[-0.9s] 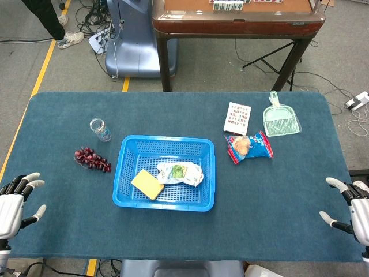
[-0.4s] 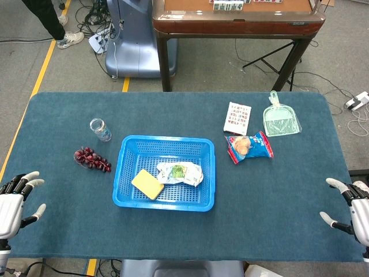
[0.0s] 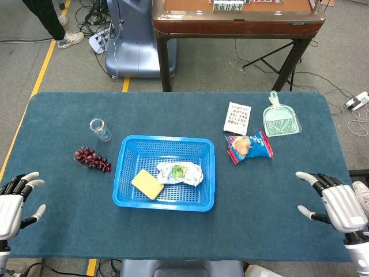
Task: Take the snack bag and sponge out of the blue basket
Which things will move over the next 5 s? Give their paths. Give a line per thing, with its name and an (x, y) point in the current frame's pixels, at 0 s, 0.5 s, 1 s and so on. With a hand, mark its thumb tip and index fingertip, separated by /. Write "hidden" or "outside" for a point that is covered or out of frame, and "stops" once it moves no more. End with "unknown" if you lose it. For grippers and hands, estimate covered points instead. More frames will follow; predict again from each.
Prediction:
white and green snack bag: (180, 174) (180, 174) (180, 174) (180, 174) (180, 175) (180, 164) (227, 143) (234, 165) (236, 174) stops
left robot hand: (44, 205)/(44, 182) (43, 206)/(42, 182) (38, 207)/(37, 183) (32, 209)/(31, 185) (31, 210)/(28, 186) (32, 209)/(30, 185) (33, 208)/(32, 184) (37, 208)/(35, 184) (37, 208)/(36, 184) (35, 208)/(33, 184) (31, 209)/(28, 185)
right robot hand: (299, 207)/(296, 174) (240, 196)/(222, 166) (206, 187)/(179, 159) (181, 185)/(153, 157) (179, 187)/(161, 169) (175, 171)/(161, 152) (224, 149)/(210, 125) (242, 156)/(230, 130) (239, 157)/(225, 129) (204, 161)/(183, 142) (163, 174)/(141, 164)

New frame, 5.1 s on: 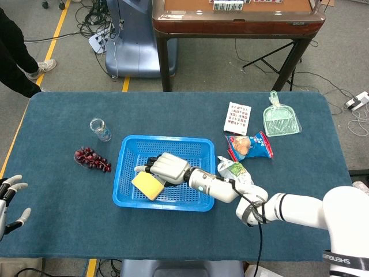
yellow sponge: (148, 184) (148, 184) (147, 185) (165, 178) (169, 176) (168, 175) (166, 174) (163, 170) (223, 150) (248, 157) (256, 162)
left robot hand: (29, 209)/(27, 185) (23, 210)/(20, 187) (18, 211)/(16, 188) (19, 211)/(17, 188) (20, 212)/(17, 188) (21, 212)/(17, 188) (20, 211)/(17, 188) (20, 211)/(16, 187) (24, 209)/(22, 185) (35, 208)/(33, 184) (39, 205)/(39, 181)
right robot hand: (156, 177)/(135, 168) (150, 184)/(128, 175) (151, 189)/(129, 180) (170, 183)/(148, 171) (178, 185)/(150, 165) (178, 188)/(149, 166) (175, 185)/(149, 165) (171, 180)/(149, 160) (228, 161)/(210, 136) (254, 173)/(237, 139) (277, 178)/(266, 140)

